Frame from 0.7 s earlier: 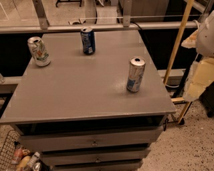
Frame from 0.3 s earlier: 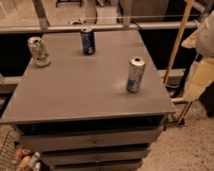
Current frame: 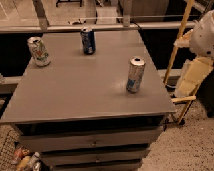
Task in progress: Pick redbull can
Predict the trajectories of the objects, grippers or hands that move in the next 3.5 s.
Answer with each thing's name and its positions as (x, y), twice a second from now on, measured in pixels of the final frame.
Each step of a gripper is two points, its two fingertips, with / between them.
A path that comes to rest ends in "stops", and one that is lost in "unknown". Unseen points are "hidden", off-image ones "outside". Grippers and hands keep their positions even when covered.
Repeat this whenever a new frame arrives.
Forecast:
silver and blue Red Bull can: (136, 74) (136, 74) (136, 74) (136, 74) (136, 74) (136, 74) (135, 74) (136, 67)
robot gripper: (175, 44)/(178, 95) (153, 42)/(157, 86) (138, 43)/(144, 83) (130, 45)/(136, 83) (131, 49)/(136, 81) (131, 55)/(134, 78) (130, 60)/(132, 73) (130, 52)/(133, 66)

